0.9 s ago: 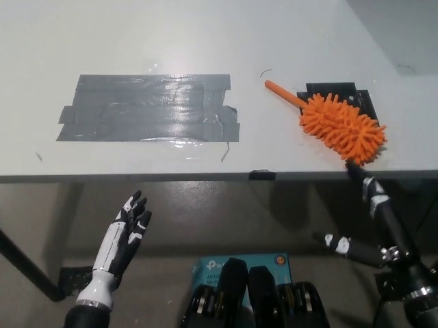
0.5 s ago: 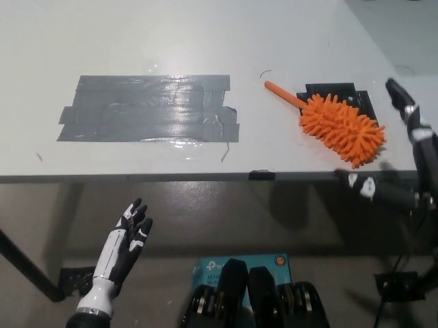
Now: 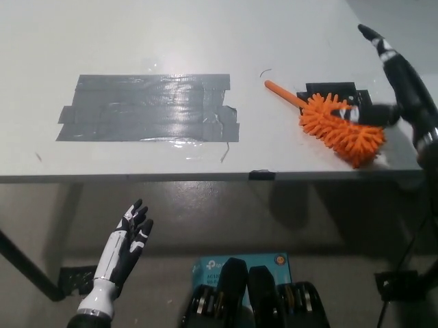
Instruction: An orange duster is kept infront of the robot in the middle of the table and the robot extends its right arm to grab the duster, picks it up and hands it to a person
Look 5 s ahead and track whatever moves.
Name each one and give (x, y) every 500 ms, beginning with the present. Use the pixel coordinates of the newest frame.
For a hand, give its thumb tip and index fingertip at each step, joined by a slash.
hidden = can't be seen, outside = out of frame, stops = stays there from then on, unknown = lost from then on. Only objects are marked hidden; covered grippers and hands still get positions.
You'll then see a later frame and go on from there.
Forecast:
orange duster: (334, 123) (334, 123) (331, 122) (333, 119) (339, 107) (355, 102) (361, 104) (337, 109) (305, 111) (286, 95) (264, 74)
left robot hand: (151, 221)/(140, 200) (149, 219)/(141, 198) (151, 218)/(141, 197) (152, 216)/(141, 194) (150, 212)/(141, 191) (150, 216)/(141, 188) (150, 219)/(141, 187) (150, 220)/(141, 188) (150, 221)/(141, 189) (150, 220)/(141, 187) (149, 210)/(140, 178)
right robot hand: (333, 113)/(359, 26) (328, 130)/(342, 65) (318, 143)/(339, 88) (324, 136)/(339, 86) (335, 126)/(343, 84) (347, 118)/(361, 86) (350, 112)/(365, 93) (327, 110)/(330, 100) (295, 107)/(282, 102) (275, 88)/(254, 84) (255, 66)/(229, 61)
human hand: outside outside outside outside outside outside outside outside (270, 30)/(267, 53) (275, 21)/(281, 47) (264, 3)/(254, 16)

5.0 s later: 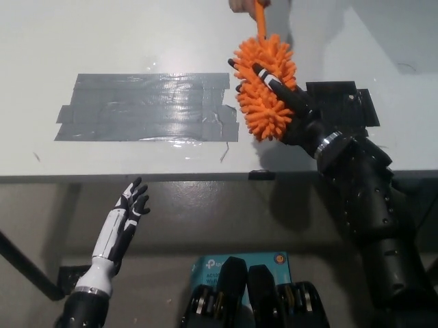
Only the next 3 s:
orange duster: (264, 74) (260, 74) (227, 24) hidden hidden hidden hidden
left robot hand: (149, 210)/(140, 178) (149, 208)/(139, 176) (149, 208)/(139, 175) (148, 209)/(138, 176) (147, 211)/(138, 178) (147, 214)/(139, 181) (146, 213)/(139, 188)
right robot hand: (255, 66)/(229, 61) (250, 66)/(228, 61) (246, 60)/(251, 47) (287, 128)/(292, 77) (311, 193)/(325, 120) (313, 237)/(335, 172) (315, 253)/(336, 187)

